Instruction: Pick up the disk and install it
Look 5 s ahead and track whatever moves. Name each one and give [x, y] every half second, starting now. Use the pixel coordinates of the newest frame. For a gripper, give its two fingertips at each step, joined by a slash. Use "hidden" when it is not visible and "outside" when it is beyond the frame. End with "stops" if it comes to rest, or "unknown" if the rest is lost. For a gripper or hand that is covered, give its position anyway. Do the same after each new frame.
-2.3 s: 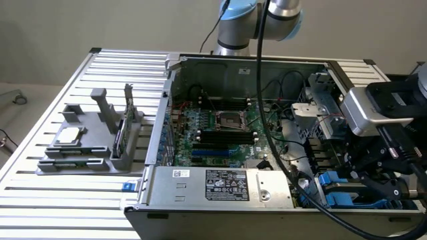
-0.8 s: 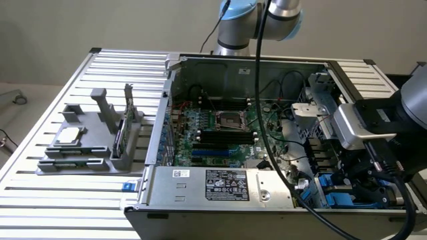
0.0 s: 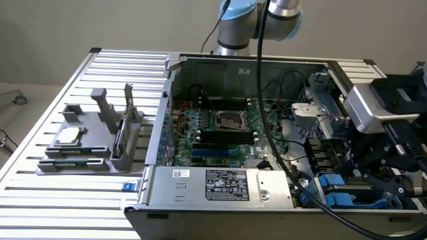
black two-finger gripper: [338, 170]/[347, 175] [346, 162]/[356, 168] [349, 152]/[359, 165] [354, 145]/[367, 166] [362, 141]/[378, 169] [370, 143]/[386, 170] [377, 146]/[391, 169] [378, 148]/[388, 168] [378, 148]/[387, 169] [380, 148]/[385, 169] [382, 148]/[384, 170]

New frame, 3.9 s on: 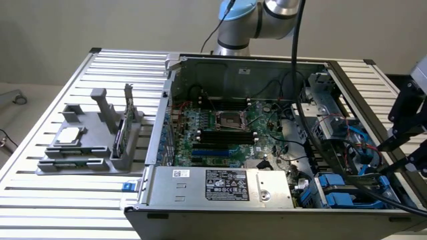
black two-finger gripper: [378, 148]/[387, 169] [380, 148]/[385, 169] [381, 148]/[384, 169] [383, 148]/[383, 170] [385, 148]/[382, 170] [387, 148]/[381, 170] [389, 149]/[380, 170] [392, 149]/[380, 170] [394, 150]/[380, 170] [395, 151]/[380, 171] [396, 152]/[380, 171]

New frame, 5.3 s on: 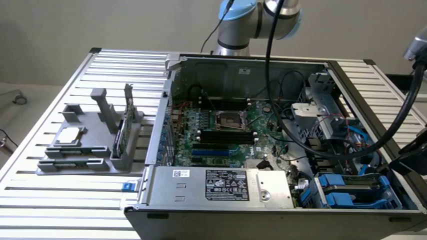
black two-finger gripper: [397, 153]/[380, 171] [397, 154]/[380, 171] [398, 155]/[380, 171] [396, 157]/[379, 170] [395, 159]/[378, 170] [393, 161]/[377, 170] [392, 163]/[377, 169] [391, 164]/[376, 168] stops

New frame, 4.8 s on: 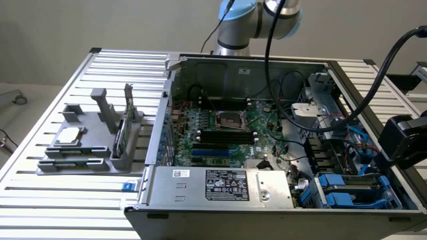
black two-finger gripper: [389, 166]/[373, 167] [390, 166]/[373, 166] [390, 167]/[372, 165] [391, 167]/[372, 165] [393, 168]/[372, 164] [395, 168]/[372, 164] [396, 168]/[372, 163] stops

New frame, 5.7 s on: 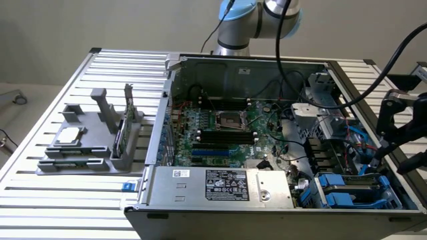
black two-finger gripper: [398, 171]/[372, 161] [396, 174]/[372, 162] [393, 177]/[371, 162] [391, 179]/[370, 163] [390, 180]/[369, 163] [390, 180]/[369, 163] [390, 181]/[366, 162] [392, 185]/[359, 160] [387, 180]/[362, 161] [383, 178]/[362, 161] [380, 176]/[361, 160]

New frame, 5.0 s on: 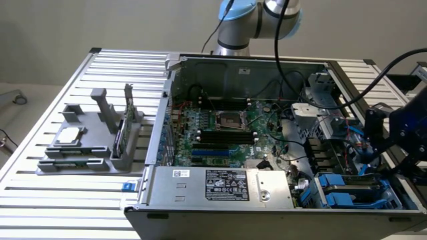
black two-finger gripper: [380, 176]/[361, 160] [378, 175]/[360, 160] [377, 175]/[360, 159] [377, 174]/[361, 159] [378, 174]/[362, 159] [376, 172]/[362, 160] [374, 170]/[363, 160] [371, 166]/[365, 160] [369, 163]/[365, 159] [369, 161]/[365, 157] [369, 159]/[364, 154]

